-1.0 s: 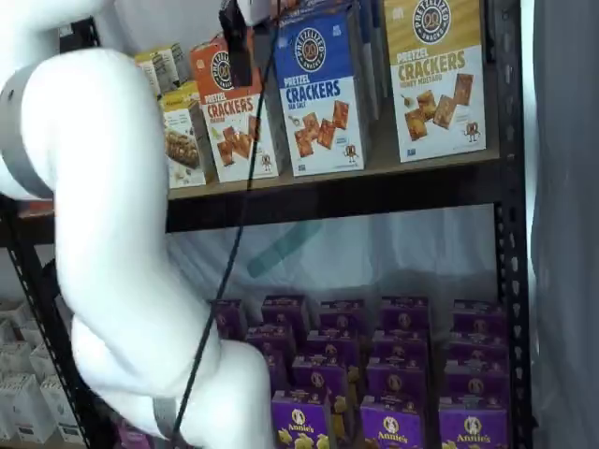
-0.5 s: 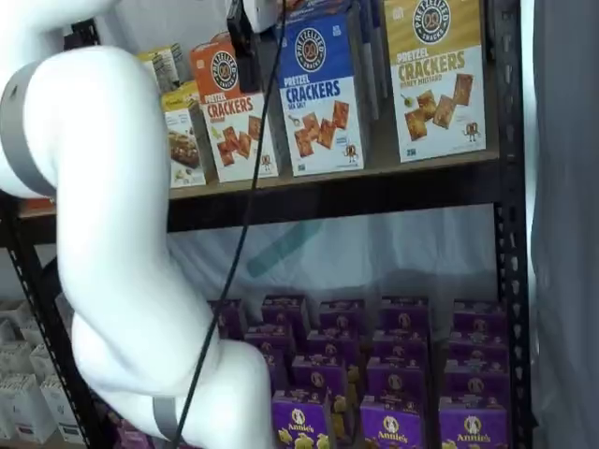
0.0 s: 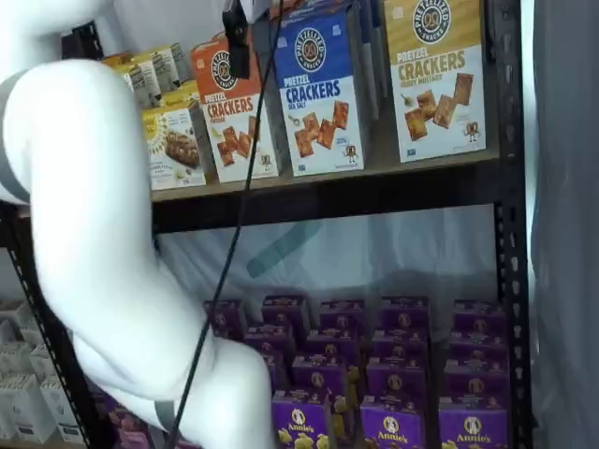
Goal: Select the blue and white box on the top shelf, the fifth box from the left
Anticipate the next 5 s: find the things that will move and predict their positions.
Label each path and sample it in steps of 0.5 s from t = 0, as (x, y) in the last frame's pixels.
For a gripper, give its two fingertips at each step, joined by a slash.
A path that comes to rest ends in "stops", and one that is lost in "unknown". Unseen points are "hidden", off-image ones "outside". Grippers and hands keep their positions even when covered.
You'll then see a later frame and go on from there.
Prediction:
blue and white pretzel crackers box: (321, 91) (321, 91) (321, 91) (321, 91) (321, 91) (320, 91) (319, 91) (318, 92) (317, 93) (312, 95) (299, 103)
robot gripper: (240, 77)/(261, 60) (243, 51)/(263, 38) (260, 39)/(278, 28) (278, 39)/(294, 28) (289, 46)/(303, 36) (295, 54)/(307, 43) (297, 60)/(309, 49) (297, 63)/(309, 53) (298, 65)/(309, 55) (292, 65)/(304, 56) (275, 70)/(290, 61)

